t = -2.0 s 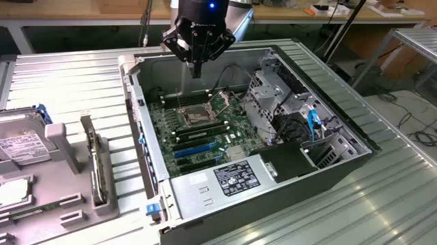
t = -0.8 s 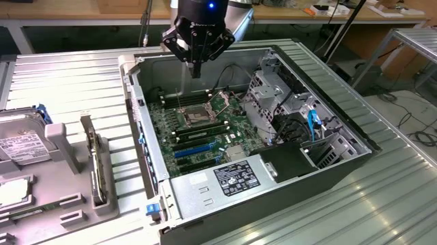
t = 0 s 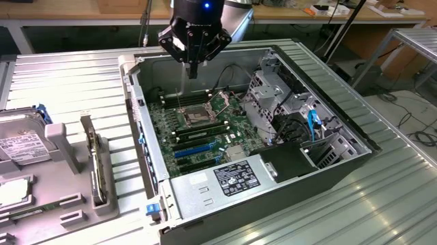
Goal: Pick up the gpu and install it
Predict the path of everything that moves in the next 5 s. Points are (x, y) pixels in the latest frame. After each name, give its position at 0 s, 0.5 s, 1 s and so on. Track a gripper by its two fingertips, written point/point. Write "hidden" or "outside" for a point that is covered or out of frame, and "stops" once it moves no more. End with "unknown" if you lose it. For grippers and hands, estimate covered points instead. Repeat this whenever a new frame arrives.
gripper: (191, 75)/(191, 75) (189, 75)/(189, 75) (186, 75)/(186, 75) (184, 76)/(184, 76) (182, 76)/(182, 76) (179, 76)/(179, 76) (176, 77)/(176, 77) (173, 77)/(173, 77) (172, 77)/(171, 77) (170, 77)/(170, 77) (168, 77)/(167, 78)

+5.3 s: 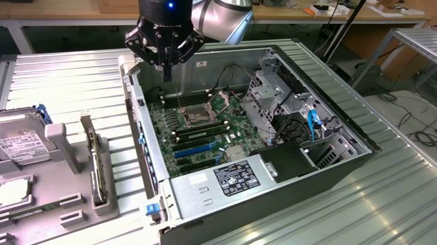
gripper: (167, 78)/(166, 78) (164, 78)/(164, 78) (163, 78)/(162, 78) (160, 78)/(160, 78) (157, 79)/(157, 79) (155, 79)/(154, 79) (152, 79)/(152, 79) (150, 80)/(149, 80) (147, 80)/(147, 80) (145, 80)/(145, 80) (143, 80)/(142, 80)

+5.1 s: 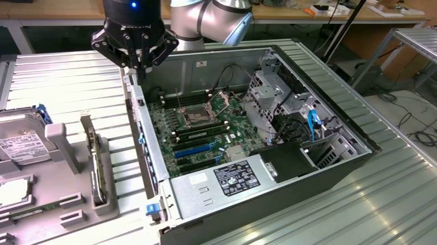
gripper: (142, 81)/(142, 81) (140, 81)/(139, 81) (137, 81)/(136, 81) (134, 81)/(134, 81) (131, 82)/(131, 82) (128, 82)/(127, 82) (124, 83)/(124, 83) (120, 83)/(119, 83) (116, 84)/(116, 84) (112, 84)/(111, 84) (107, 85)/(106, 85)

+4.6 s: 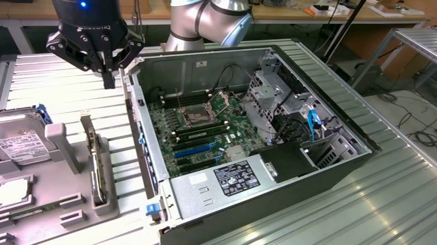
gripper: (111, 84)/(110, 84) (106, 85)/(106, 85) (100, 86)/(100, 86) (95, 86)/(95, 86) (91, 87)/(90, 87) (85, 87)/(84, 87) (82, 88)/(82, 88) (82, 88)/(82, 88) (88, 87)/(76, 88) (95, 86)/(68, 88) (95, 86)/(68, 88)

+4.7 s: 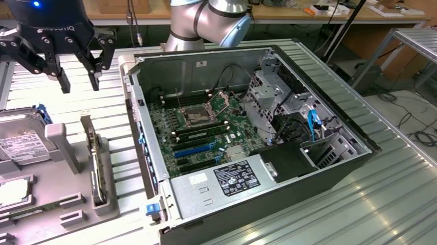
gripper: (95, 86)/(68, 88) (95, 86)/(68, 88) (95, 86)/(68, 88) (95, 87)/(68, 89) (95, 90)/(68, 92) (95, 90)/(68, 92) (94, 94)/(67, 97) (93, 97)/(66, 100) (92, 99)/(64, 102) (90, 101)/(63, 104) (89, 104)/(61, 107)

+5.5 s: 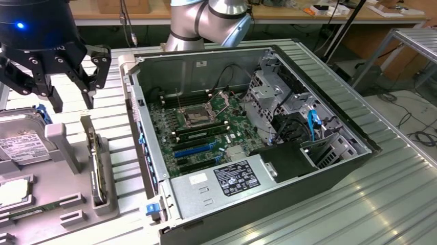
gripper: (89, 104)/(61, 107) (89, 104)/(61, 107) (89, 105)/(61, 108) (90, 108)/(63, 111) (91, 109)/(63, 112) (91, 110)/(64, 113) (91, 111)/(64, 114) (92, 113)/(65, 116) (92, 114)/(66, 117) (93, 116)/(67, 119) (94, 117)/(67, 121)

